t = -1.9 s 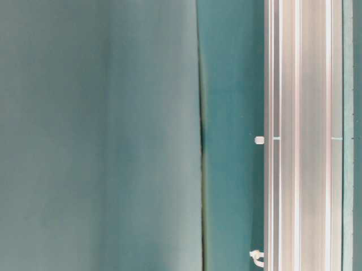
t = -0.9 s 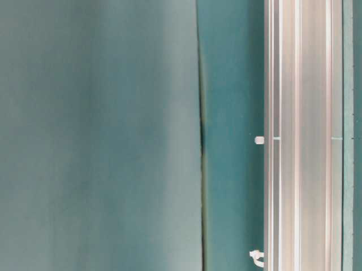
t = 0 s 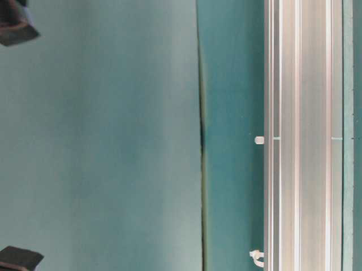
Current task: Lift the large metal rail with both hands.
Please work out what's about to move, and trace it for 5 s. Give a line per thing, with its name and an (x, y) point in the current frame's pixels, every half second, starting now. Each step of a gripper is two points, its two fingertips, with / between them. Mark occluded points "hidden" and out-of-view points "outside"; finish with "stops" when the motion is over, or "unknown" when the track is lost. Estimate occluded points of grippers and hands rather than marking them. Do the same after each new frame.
large metal rail: (303, 138) (303, 138) (303, 138) (303, 138) (302, 138) (301, 138) (300, 138) (226, 145) (147, 147) (56, 143) (0, 140)

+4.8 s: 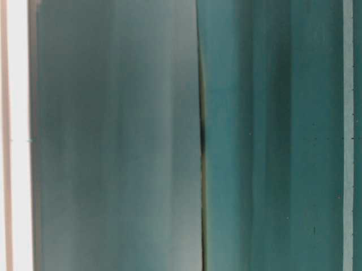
large metal rail: (0, 140) hidden hidden hidden hidden (191, 129) (227, 132) (263, 134) (294, 137) (303, 138) (304, 138)
left gripper: outside outside outside outside outside (201, 270)/(218, 270) (234, 270)/(253, 270) (267, 270)/(288, 270) (296, 270)/(319, 270) (303, 270)/(327, 270) (304, 270)/(328, 270)

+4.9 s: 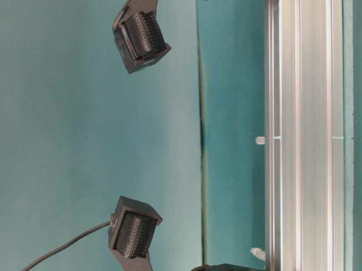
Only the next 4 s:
left gripper: (304, 270)/(328, 270) (304, 270)/(328, 270) (297, 270)/(331, 270) (275, 270)/(303, 270) outside outside outside outside outside
right gripper: outside outside (294, 0)/(328, 0) (257, 0)/(283, 0) outside outside outside outside outside

